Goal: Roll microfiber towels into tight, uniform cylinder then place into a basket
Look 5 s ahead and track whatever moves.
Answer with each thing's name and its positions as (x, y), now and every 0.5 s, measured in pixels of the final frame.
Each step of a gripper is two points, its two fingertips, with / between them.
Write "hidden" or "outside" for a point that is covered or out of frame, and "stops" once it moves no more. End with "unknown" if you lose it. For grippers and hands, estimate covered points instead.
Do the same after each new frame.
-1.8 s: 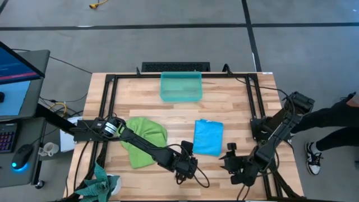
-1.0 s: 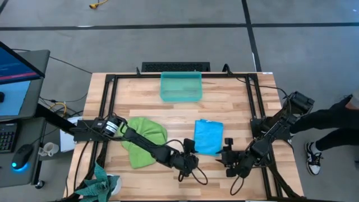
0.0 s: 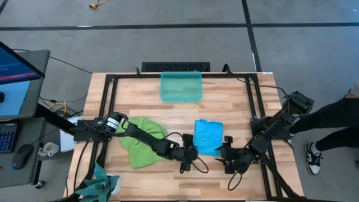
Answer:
blue microfiber towel: (208, 137) (208, 138) (207, 142) (206, 148) (206, 149) (206, 148) (206, 148) (205, 147) (205, 146) (203, 145) (202, 143)
robot's left gripper: (197, 146)/(196, 154) (196, 147)/(196, 153) (196, 155)/(196, 155) (196, 166)/(197, 166) (197, 162)/(197, 163) (198, 161)/(198, 161) (198, 161)/(198, 161) (198, 161)/(198, 162) (198, 161)/(198, 162) (198, 160)/(198, 161) (196, 159)/(196, 161)
robot's right gripper: (215, 159)/(215, 150) (217, 158)/(217, 149) (217, 162)/(217, 153) (218, 173)/(216, 163) (216, 176)/(213, 166) (214, 177)/(212, 168) (209, 178)/(207, 168) (208, 174)/(206, 164) (208, 168)/(207, 158) (206, 162)/(206, 153) (204, 159)/(205, 150)

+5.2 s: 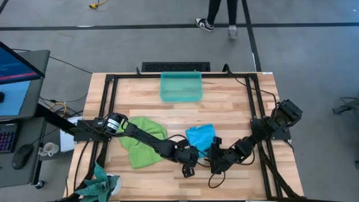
robot's left gripper: (193, 159)/(194, 163) (197, 162)/(197, 167) (202, 160)/(202, 165) (201, 156)/(201, 161) (197, 154)/(198, 159) (200, 156)/(200, 161) (200, 159)/(200, 164) (201, 158)/(200, 163) (201, 152)/(201, 157) (196, 151)/(197, 155) (194, 154)/(195, 159)

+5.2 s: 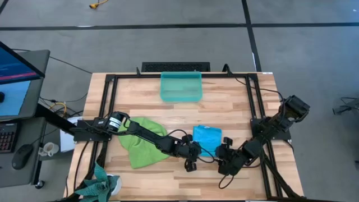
robot's left gripper: (194, 154)/(195, 159) (194, 155)/(195, 159) (194, 155)/(195, 159) (194, 155)/(195, 159) (194, 155)/(195, 159) (194, 155)/(195, 159) (194, 155)/(195, 159) (195, 153)/(195, 158) (194, 162)/(194, 166) (195, 155)/(196, 159) (196, 150)/(196, 155)
robot's right gripper: (214, 160)/(215, 151) (218, 163)/(218, 154) (224, 169)/(224, 158) (215, 167)/(215, 158) (212, 169)/(211, 159) (211, 162)/(212, 153) (210, 152)/(213, 144) stops

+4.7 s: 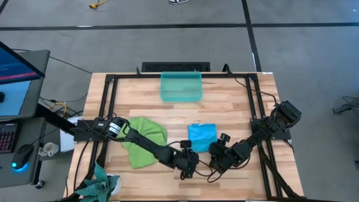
robot's left gripper: (195, 154)/(196, 158) (196, 150)/(196, 155) (196, 146)/(197, 150) (197, 145)/(198, 150) (197, 140)/(198, 145) (191, 138)/(192, 143) (191, 140)/(192, 145) (191, 140)/(192, 145) (195, 151)/(196, 156) (196, 149)/(196, 153) (195, 146)/(196, 151)

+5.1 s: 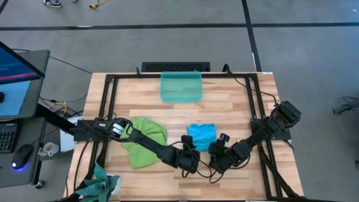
blue microfiber towel: (202, 138) (202, 138) (200, 143) (197, 149) (195, 152) (195, 153) (195, 153) (194, 152) stops
robot's left gripper: (195, 145)/(195, 149) (193, 149)/(193, 149) (192, 156)/(192, 157) (189, 163)/(189, 164) (189, 165)/(189, 165) (190, 165)/(190, 165) (190, 165)/(190, 165) (190, 165)/(190, 165) (188, 162)/(188, 163) (186, 164)/(186, 165) (183, 165)/(183, 167)
robot's right gripper: (209, 152)/(212, 144) (210, 155)/(212, 147) (213, 161)/(214, 152) (217, 178)/(215, 168) (219, 174)/(217, 164) (210, 175)/(207, 166) (206, 169)/(204, 161) (203, 163)/(203, 155) (203, 161)/(203, 160) (200, 162)/(201, 161) (199, 162)/(199, 161)

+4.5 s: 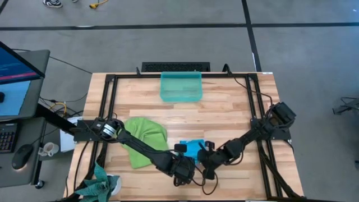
robot's left gripper: (186, 164)/(186, 165) (183, 165)/(183, 167) (179, 160)/(179, 165) (184, 165)/(183, 170) (184, 158)/(184, 162) (184, 155)/(184, 159) (182, 150)/(182, 155) stops
robot's right gripper: (200, 162)/(201, 161) (199, 162)/(199, 161) (199, 160)/(199, 160) (197, 157)/(198, 157) (198, 158)/(198, 157) (198, 156)/(198, 155) (198, 156)/(198, 156) (197, 158)/(197, 155) (199, 155)/(200, 150) (207, 152)/(207, 147) (199, 159)/(199, 155)

